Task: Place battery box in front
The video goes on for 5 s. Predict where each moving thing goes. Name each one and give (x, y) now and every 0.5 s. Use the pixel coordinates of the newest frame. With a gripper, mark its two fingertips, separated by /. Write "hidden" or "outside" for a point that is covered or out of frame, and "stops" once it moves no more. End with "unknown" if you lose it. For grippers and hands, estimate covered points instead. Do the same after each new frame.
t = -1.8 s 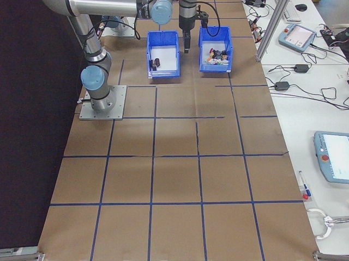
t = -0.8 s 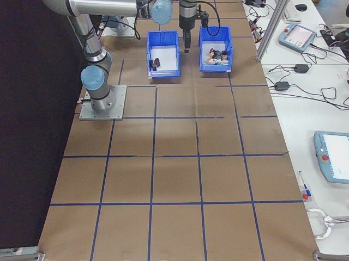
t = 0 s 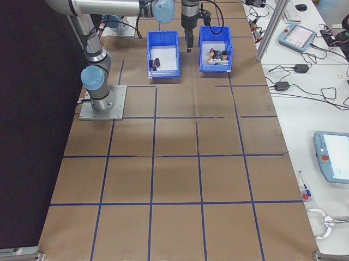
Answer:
blue bin with black batteries: (164, 54) (164, 54) (164, 54) (164, 54) (164, 54) (164, 54) (164, 54) (164, 54) (164, 54) (165, 54) (171, 51)
blue bin with colorful buttons: (215, 49) (215, 49) (215, 49) (215, 49) (215, 49) (216, 49) (216, 49) (216, 49) (219, 49) (225, 53) (227, 64)
robot's left gripper: outside outside outside (162, 6)/(171, 11) (149, 21)/(162, 23) (143, 32)/(157, 32) (142, 40)/(155, 39) (143, 45)/(156, 44) (148, 50)/(155, 49) (154, 50)/(154, 50) (156, 48)/(156, 48)
robot's right gripper: (188, 42)/(189, 52) (197, 38)/(203, 48) (199, 30)/(210, 36) (194, 28)/(207, 31) (192, 29)/(206, 30) (191, 37)/(204, 38) (198, 42)/(206, 42) (202, 42)/(202, 42) (205, 41)/(205, 41) (211, 44)/(211, 44) (212, 56)/(212, 56)

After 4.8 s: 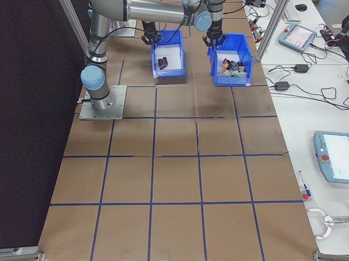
blue bin with black batteries: (168, 54) (178, 44) (189, 35) (204, 27) (217, 28) (223, 41) (220, 47) (217, 49) (213, 49) (209, 48) (208, 48)
blue bin with colorful buttons: (231, 60) (219, 73) (209, 82) (199, 84) (189, 84) (181, 85) (176, 84) (172, 81) (168, 77) (165, 73) (164, 69)
robot's left gripper: (155, 50)/(155, 50) (162, 42)/(162, 42) (177, 27)/(177, 27) (192, 17)/(192, 17) (206, 25)/(206, 25) (209, 40)/(209, 40) (204, 46)/(204, 46) (202, 46)/(208, 45) (199, 43)/(211, 41) (198, 32)/(211, 31) (195, 15)/(209, 15)
robot's right gripper: (214, 52)/(214, 52) (204, 66)/(204, 66) (187, 75)/(187, 75) (176, 77)/(176, 77) (170, 77)/(170, 77) (163, 77)/(163, 77) (159, 77)/(159, 77) (156, 73)/(156, 73) (152, 69)/(152, 69) (151, 65)/(151, 65) (149, 62)/(149, 62)

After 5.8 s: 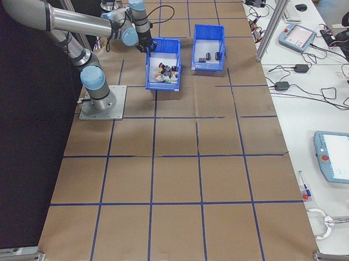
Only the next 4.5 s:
robot's right gripper: (150, 57)/(150, 57) (151, 53)/(151, 53) (152, 54)/(152, 54) (145, 52)/(157, 51) (146, 52)/(159, 50) (146, 49)/(160, 48) (154, 44)/(167, 49) (169, 41)/(174, 52) (186, 41)/(187, 52) (192, 39)/(192, 50)

